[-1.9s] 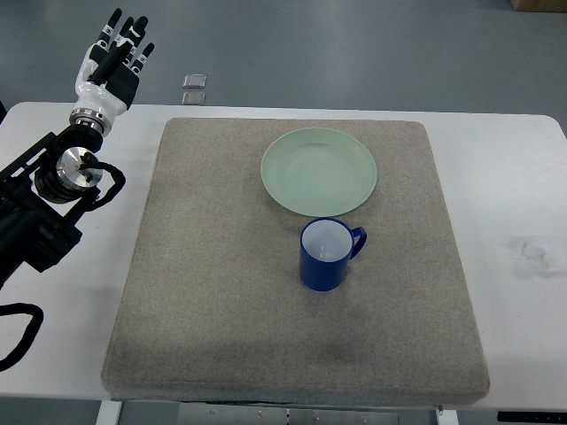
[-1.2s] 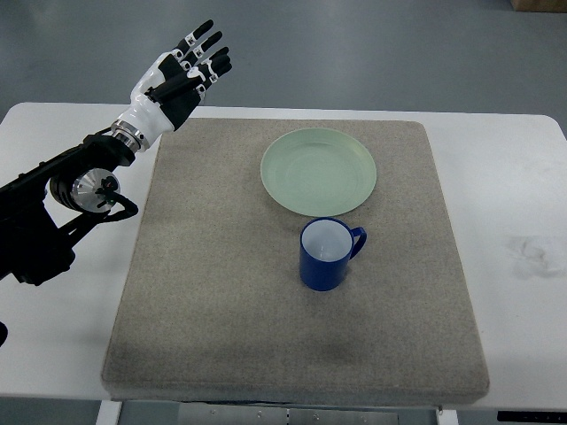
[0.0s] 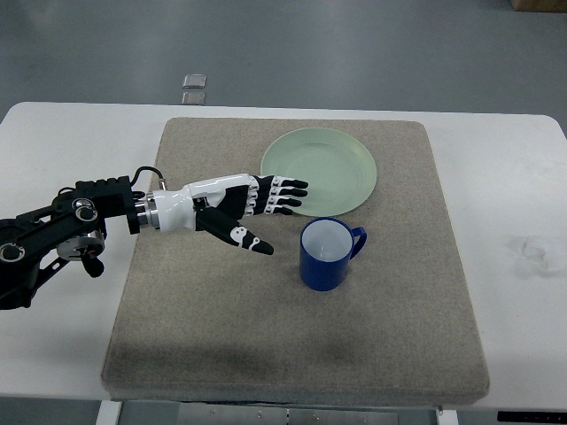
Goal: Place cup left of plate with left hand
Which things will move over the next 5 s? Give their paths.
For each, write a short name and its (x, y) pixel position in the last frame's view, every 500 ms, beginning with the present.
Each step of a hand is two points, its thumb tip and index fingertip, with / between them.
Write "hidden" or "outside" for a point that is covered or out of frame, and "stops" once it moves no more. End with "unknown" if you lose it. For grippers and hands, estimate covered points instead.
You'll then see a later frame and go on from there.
blue mug with white interior: (328, 253) (328, 253) (328, 253) (328, 253) (328, 253) (328, 253) (322, 233) (315, 205) (308, 178) (268, 150) (221, 130)
black and white robot hand: (272, 251)/(307, 185) (295, 270)/(332, 204) (312, 276)/(347, 211) (320, 275)/(352, 210) (323, 276)/(355, 212) (326, 277)/(358, 220) (325, 255)/(347, 202) (322, 225)/(331, 174) (318, 195)/(315, 146) (283, 166)/(269, 117) (239, 142)/(211, 97)

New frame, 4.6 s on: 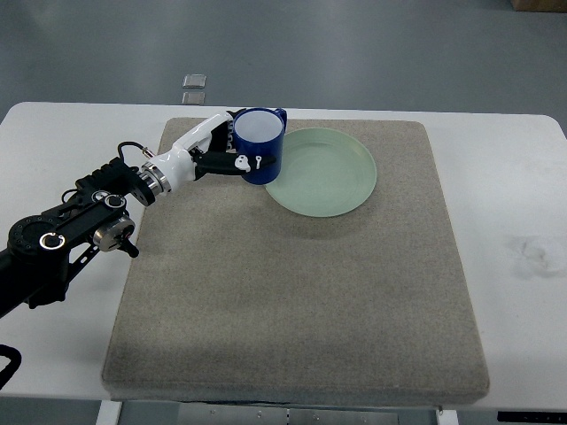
blue mug with white interior: (260, 145) (212, 126) (192, 129) (178, 135) (178, 140) stops
black and white robot hand: (276, 160)/(259, 112) (231, 138)/(200, 93) (212, 140)/(179, 97) (198, 144)/(165, 103) (199, 150)/(167, 107) (204, 157)/(178, 104) (196, 158)/(171, 104) (154, 134)/(124, 88) (110, 58)/(72, 36) (131, 0)/(93, 0) (165, 0)/(132, 0)

